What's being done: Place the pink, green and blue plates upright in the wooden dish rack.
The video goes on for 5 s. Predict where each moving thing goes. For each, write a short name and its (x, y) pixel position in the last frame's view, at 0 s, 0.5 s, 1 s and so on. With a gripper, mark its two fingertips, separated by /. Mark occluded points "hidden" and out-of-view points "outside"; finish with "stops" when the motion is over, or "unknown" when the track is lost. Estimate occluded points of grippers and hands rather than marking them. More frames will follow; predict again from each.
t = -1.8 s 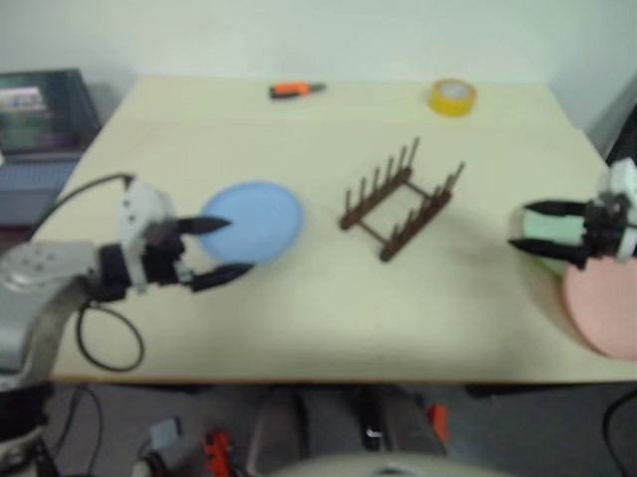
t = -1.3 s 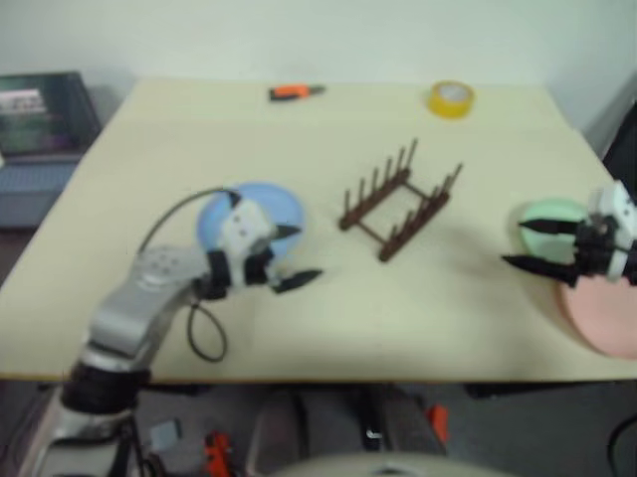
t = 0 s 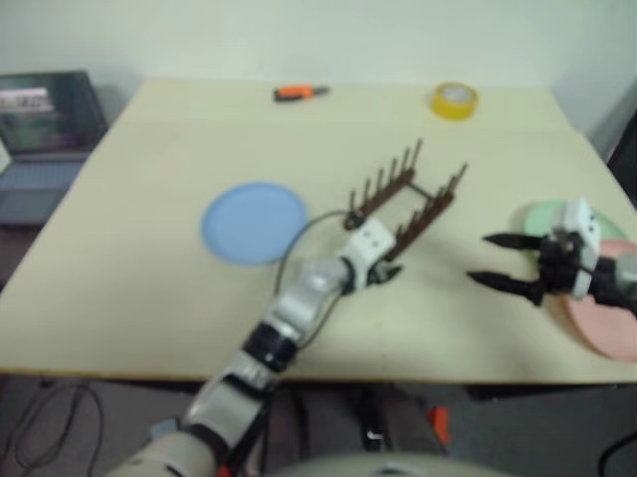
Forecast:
wooden dish rack: (403, 203) (415, 206) (437, 245) (444, 247) (449, 247) (449, 247) (449, 247) (445, 243) (442, 236) (442, 231) (441, 228)
pink plate: (620, 299) (620, 299) (620, 299) (620, 299) (620, 299) (620, 299) (620, 299) (611, 296) (606, 294) stops
left gripper: (378, 241)/(403, 267) (384, 250)/(390, 255) (384, 278)/(389, 291) (390, 279)/(396, 293) (387, 272)/(396, 298) (383, 276)/(390, 299) (405, 294)/(408, 302) (414, 293)/(417, 298) (410, 280)/(413, 285) (406, 272)/(409, 277) (406, 269)/(409, 274)
right gripper: (482, 238)/(465, 274) (490, 238)/(471, 273) (508, 258)/(490, 297) (518, 274)/(499, 313) (522, 282)/(503, 320) (513, 294)/(502, 318) (506, 300)/(502, 308) (489, 283)/(487, 287) (482, 271)/(480, 275) (492, 266)/(490, 269) (488, 258)/(486, 262)

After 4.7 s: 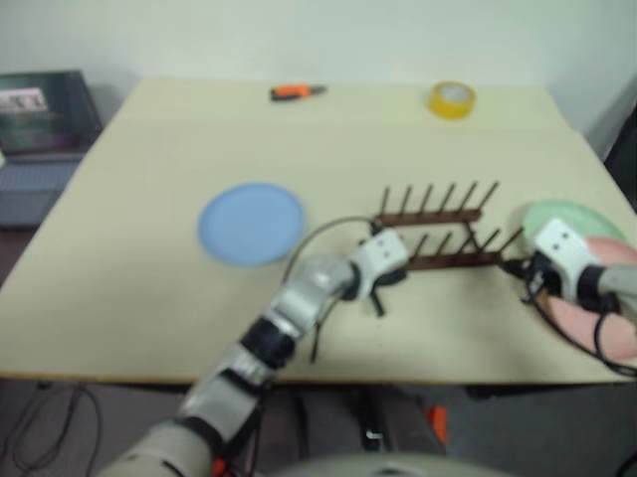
wooden dish rack: (442, 231) (440, 227) (436, 213) (432, 198) (429, 185) (424, 180) stops
left gripper: (405, 270)/(408, 275) (406, 268)/(409, 273) (404, 251)/(407, 256) (401, 231)/(405, 235) (396, 215)/(400, 219) (394, 211)/(399, 215) (390, 208)/(395, 212) (378, 189)/(389, 205) (384, 172)/(396, 204) (409, 200)/(423, 254) (414, 209)/(424, 262)
right gripper: (499, 262)/(497, 266) (481, 255)/(479, 259) (474, 241)/(471, 245) (467, 225)/(465, 229) (459, 212)/(456, 216) (453, 206)/(450, 210) (454, 204)/(451, 209) (464, 202)/(458, 214) (530, 196)/(514, 221) (582, 255)/(544, 279) (562, 275)/(530, 303)

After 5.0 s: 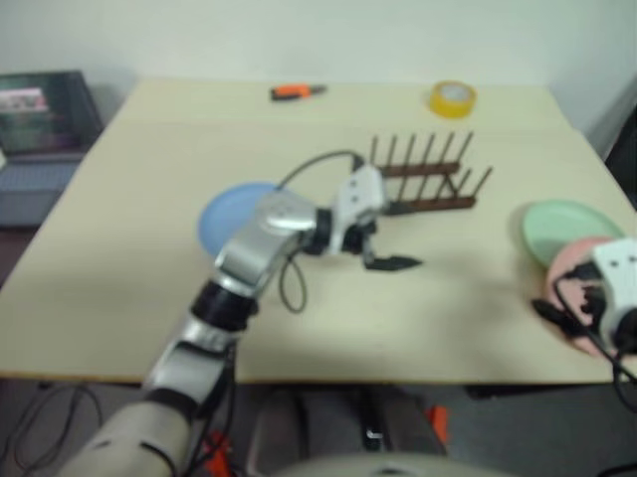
pink plate: (603, 297) (605, 296) (608, 272) (610, 247) (561, 130) (526, 63) (519, 65) (505, 80) (500, 92) (497, 100) (491, 100)
left gripper: (414, 209)/(424, 262) (409, 207)/(420, 259) (407, 205)/(419, 258) (404, 204)/(418, 256) (395, 199)/(411, 249) (386, 196)/(403, 244) (381, 197)/(398, 244) (379, 198)/(396, 245) stops
right gripper: (562, 275)/(530, 303) (546, 283)/(532, 311) (557, 267)/(547, 290) (567, 251)/(561, 268) (540, 146)/(535, 154) (522, 82)/(517, 85) (527, 73)/(522, 76) (517, 89)/(512, 91) (511, 102)/(506, 104) (506, 110)/(501, 112) (504, 109)/(499, 111)

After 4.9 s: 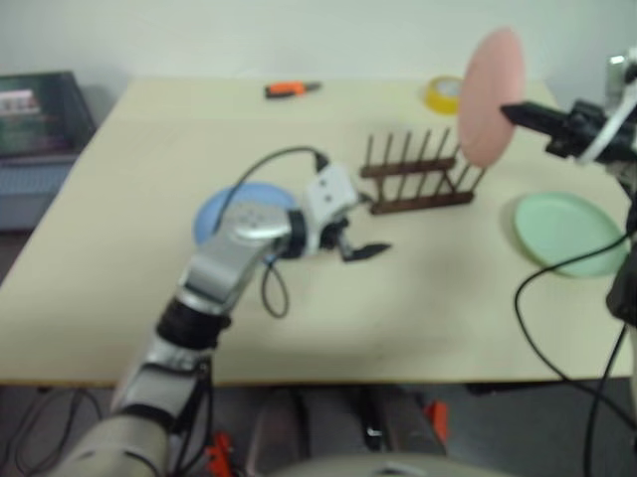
pink plate: (492, 98) (487, 106) (485, 117) (484, 135) (482, 140) stops
green plate: (569, 235) (569, 235) (569, 235) (569, 235) (569, 235) (569, 234) (569, 234) (569, 234) (568, 234) (576, 234) (610, 199)
left gripper: (375, 201)/(392, 246) (377, 201)/(395, 246) (378, 201)/(396, 246) (378, 201)/(397, 247) (379, 202)/(398, 248) (384, 203)/(404, 250) (400, 207)/(419, 256) (416, 212)/(433, 262) (425, 214)/(440, 265) (418, 205)/(435, 256) (396, 178)/(416, 228)
right gripper: (505, 107)/(500, 109) (500, 116)/(495, 118) (499, 120)/(491, 124) (512, 112)/(487, 125) (525, 104)/(498, 123) (558, 111)/(528, 134) (553, 165)/(523, 185) (547, 219)/(517, 236) (539, 252)/(522, 264) (538, 247)/(544, 254) (576, 199)/(581, 204)

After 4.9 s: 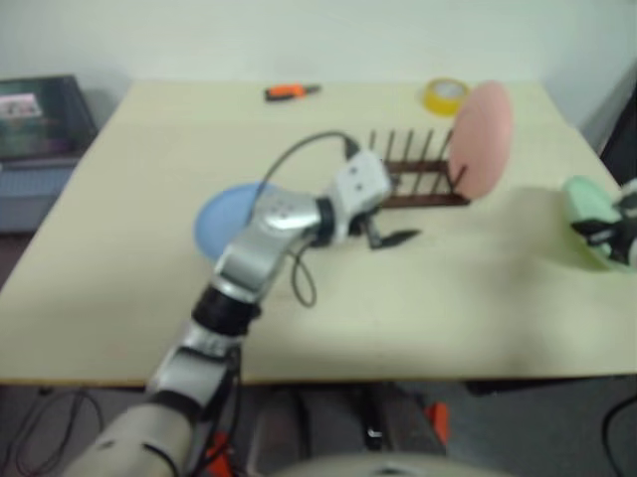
green plate: (607, 224) (621, 99) (582, 20) (493, 25) (449, 62) (442, 83) (439, 92) (440, 102) (440, 111) (441, 120) (441, 126)
left gripper: (401, 181)/(421, 232) (373, 166)/(395, 212) (343, 167)/(371, 207) (332, 173)/(364, 209) (333, 174)/(366, 212) (336, 178)/(369, 215) (338, 177)/(370, 214) (341, 178)/(372, 216) (342, 179)/(374, 217) stops
right gripper: (570, 226)/(576, 231) (599, 94)/(598, 98) (593, 16)/(588, 18) (516, 8)/(511, 10) (464, 43)/(459, 46) (453, 66)/(448, 69) (449, 76)/(444, 79) (450, 84)/(445, 87) (449, 89)/(444, 92) (454, 87)/(442, 90) (469, 78)/(446, 86)

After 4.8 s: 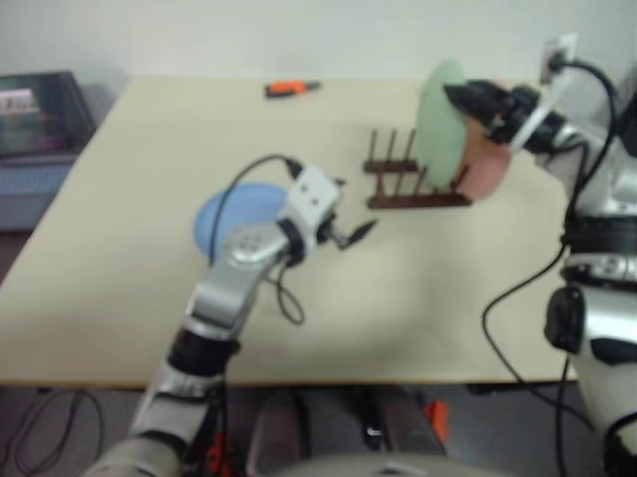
green plate: (442, 123) (440, 131) (439, 138) stops
blue plate: (248, 224) (248, 224) (248, 224) (248, 224) (248, 224) (248, 224) (253, 222) (261, 211) (265, 178) (270, 173) (271, 176)
left gripper: (345, 182)/(377, 220) (345, 182)/(377, 220) (345, 182)/(376, 220) (219, 151)/(263, 180) (145, 191)/(194, 202) (190, 221)/(227, 223) (200, 222)/(223, 218) (213, 205)/(221, 196) (215, 163)/(221, 156) (218, 156)/(224, 149) (219, 159)/(225, 153)
right gripper: (465, 82)/(443, 88) (474, 72)/(450, 83) (484, 62)/(457, 78) (432, 63)/(411, 104) (341, 157)/(332, 197) (335, 177)/(326, 214) (339, 175)/(330, 214) (332, 180)/(324, 218) (300, 197)/(296, 236) (288, 216)/(288, 240) (287, 225)/(289, 232)

